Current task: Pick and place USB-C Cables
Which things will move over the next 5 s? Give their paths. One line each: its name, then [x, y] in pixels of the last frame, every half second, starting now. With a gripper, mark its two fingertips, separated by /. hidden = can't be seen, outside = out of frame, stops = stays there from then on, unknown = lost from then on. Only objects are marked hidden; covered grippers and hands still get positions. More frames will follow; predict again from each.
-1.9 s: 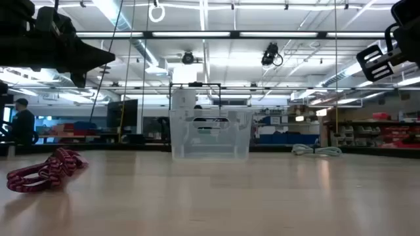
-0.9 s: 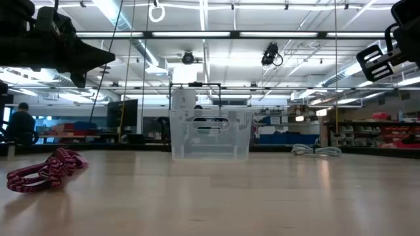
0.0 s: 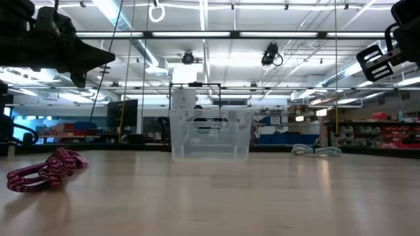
robot's left gripper: [114, 57]/[114, 57] [114, 57]/[114, 57] [114, 57]/[114, 57] [114, 57]/[114, 57] [114, 57]/[114, 57] [114, 57]/[114, 57] [114, 57]/[114, 57] [114, 56]/[114, 56] outside [121, 21]/[112, 8] [84, 98]/[60, 88]
robot's right gripper: outside outside outside outside outside outside outside outside outside outside/[419, 10] [405, 10]/[402, 12]

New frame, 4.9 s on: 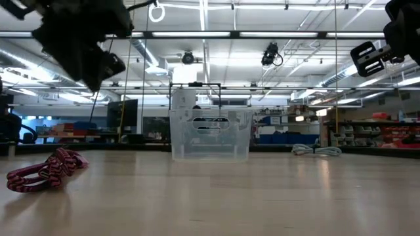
red and black braided cable: [47, 170] [47, 170] [47, 170] [62, 168] [112, 155] [205, 84] [221, 83] [219, 88] [212, 116] [206, 145] [205, 151]
robot's left gripper: [94, 91]/[77, 80] [101, 105]/[72, 104] [86, 139]/[53, 140] [90, 165]/[56, 170] [82, 164]/[78, 165] [177, 96]/[177, 96] [211, 84]/[213, 82] [210, 88]/[212, 87] [198, 96]/[205, 91] [146, 96]/[143, 89] [79, 81]/[63, 76]
robot's right gripper: [405, 10]/[402, 12] [385, 14]/[382, 16] [389, 16]/[382, 21] [390, 20]/[380, 27] [379, 26]/[370, 32] [361, 35]/[354, 40] [358, 36]/[352, 41] [362, 35]/[355, 40] [362, 35]/[355, 40] [362, 38]/[355, 43] [340, 20]/[329, 30]

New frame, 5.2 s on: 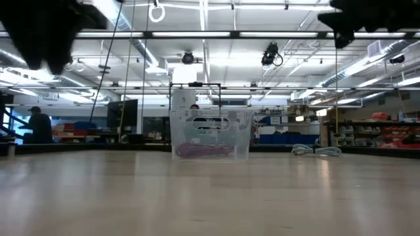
dark blue coiled cable: hidden hidden hidden hidden hidden hidden hidden [179, 82] [194, 91] [208, 100] [220, 117]
robot's left gripper: [50, 74]/[28, 69] outside outside outside outside outside [43, 141]/[40, 141] [184, 85]/[183, 86] [215, 87]/[215, 87] [211, 97]/[213, 96] [213, 97]/[220, 94]
robot's right gripper: [327, 4]/[316, 17] [301, 8]/[291, 20] [291, 21]/[281, 31] [290, 19]/[281, 30] [294, 22]/[284, 33] [293, 20]/[283, 32] [280, 10]/[272, 20] [289, 17]/[281, 30] [301, 22]/[291, 35] [302, 22]/[291, 35] [310, 37]/[299, 50]

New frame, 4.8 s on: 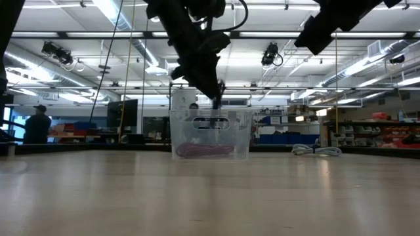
dark blue coiled cable: [217, 105] [225, 135] [225, 135] [224, 135] [222, 135] [222, 136] [220, 138] [218, 142] [212, 142] [212, 136] [203, 133]
robot's left gripper: [213, 97]/[218, 95] [211, 97]/[220, 93] [242, 87]/[247, 89] [251, 118]/[253, 122] [239, 100]/[238, 103] [217, 117]/[215, 118] [228, 130]/[226, 131] [230, 132]/[227, 134] [221, 136]/[221, 136] [233, 109]/[233, 110] [211, 121]/[209, 121]
robot's right gripper: [307, 32]/[297, 45] [307, 37]/[297, 50] [304, 34]/[294, 47] [305, 35]/[295, 47] [306, 36]/[295, 48] [305, 36]/[295, 48] [305, 35]/[295, 48] [305, 35]/[295, 48] [305, 36]/[295, 48] [301, 40]/[293, 51] [303, 43]/[295, 53]

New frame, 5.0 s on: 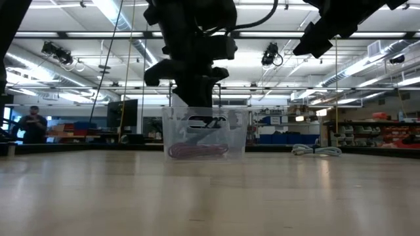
white coiled cable: [316, 151] [316, 151] [316, 151] [316, 151] [316, 151] [316, 151] [316, 151] [280, 121] [244, 92] [213, 83] [208, 143]
robot's left gripper: [211, 121]/[209, 121] [215, 115]/[209, 119] [192, 72]/[193, 76] [154, 92]/[157, 95] [169, 92]/[171, 92] [195, 95]/[198, 92] [207, 62]/[210, 58] [189, 68]/[193, 65] [168, 75]/[171, 75] [164, 92]/[168, 93] [165, 97]/[169, 98]
robot's right gripper: [303, 43]/[295, 53] [303, 43]/[295, 53] [303, 43]/[295, 53] [296, 63]/[293, 68] [296, 98]/[299, 98] [312, 133]/[313, 131] [321, 151]/[321, 147] [321, 155]/[321, 155] [244, 95]/[244, 96] [212, 82]/[213, 83] [205, 93]/[211, 102]

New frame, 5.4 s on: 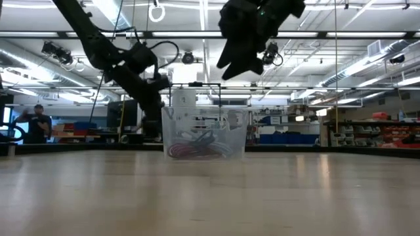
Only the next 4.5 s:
robot's left gripper: [170, 117]/[172, 121] [186, 111]/[184, 117] [178, 101]/[177, 102] [175, 122]/[171, 124] [178, 131]/[169, 136] [177, 144]/[167, 149] [174, 149]/[173, 149] [170, 120]/[170, 120] [189, 90]/[188, 90] [192, 107]/[192, 107]
robot's right gripper: [219, 67]/[224, 78] [255, 44]/[255, 58] [281, 27]/[277, 41] [293, 29]/[287, 41] [291, 32]/[287, 43] [291, 34]/[286, 44] [292, 33]/[287, 43] [301, 41]/[296, 49] [314, 36]/[311, 42] [319, 28]/[315, 35]

